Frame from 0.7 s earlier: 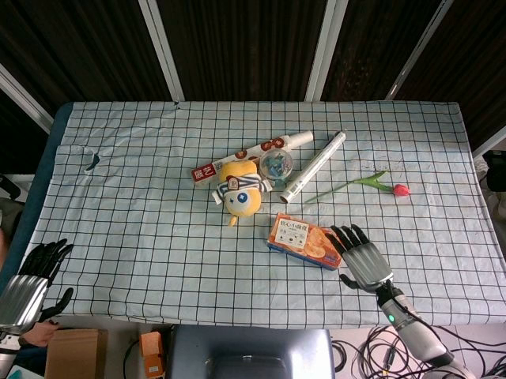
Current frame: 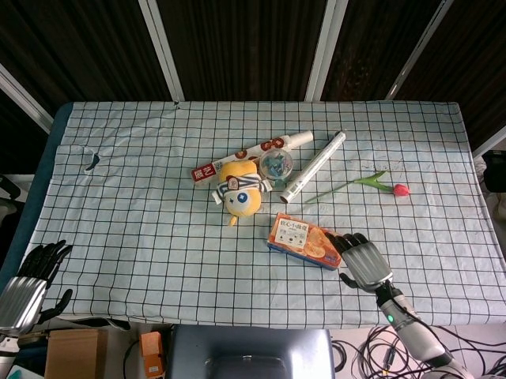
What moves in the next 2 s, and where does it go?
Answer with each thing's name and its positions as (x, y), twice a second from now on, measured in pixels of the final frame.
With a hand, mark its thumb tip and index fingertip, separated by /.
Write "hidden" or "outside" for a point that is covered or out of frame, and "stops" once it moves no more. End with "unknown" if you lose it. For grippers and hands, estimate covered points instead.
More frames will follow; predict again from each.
right hand: (341, 274)/(326, 233) (338, 270)/(321, 236) (337, 266)/(318, 240) (353, 277)/(340, 242) (377, 292)/(371, 246)

